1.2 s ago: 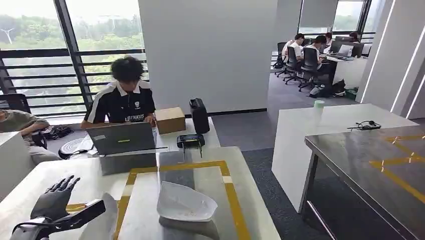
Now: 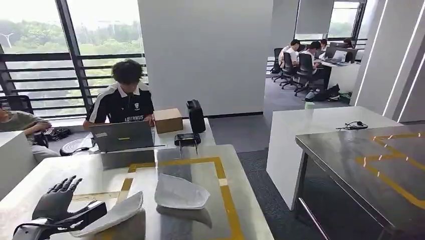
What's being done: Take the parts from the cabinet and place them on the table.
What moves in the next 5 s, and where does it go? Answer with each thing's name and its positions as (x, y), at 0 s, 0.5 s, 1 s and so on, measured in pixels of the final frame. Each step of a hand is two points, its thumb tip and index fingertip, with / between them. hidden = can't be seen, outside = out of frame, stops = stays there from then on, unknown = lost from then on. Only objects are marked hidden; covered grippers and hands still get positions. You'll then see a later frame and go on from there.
white curved plastic part: (111, 216) (114, 202) (126, 189) (128, 182) (138, 172) (139, 165) (147, 158) (149, 151) (154, 144) (155, 140) (152, 139)
left robot hand: (70, 198)/(82, 178) (75, 200)/(88, 180) (74, 201)/(86, 182) (72, 204)/(84, 184) (72, 204)/(84, 184) (76, 203)/(89, 184) (76, 205)/(88, 187) (74, 208)/(86, 190) (74, 208)/(84, 191) stops

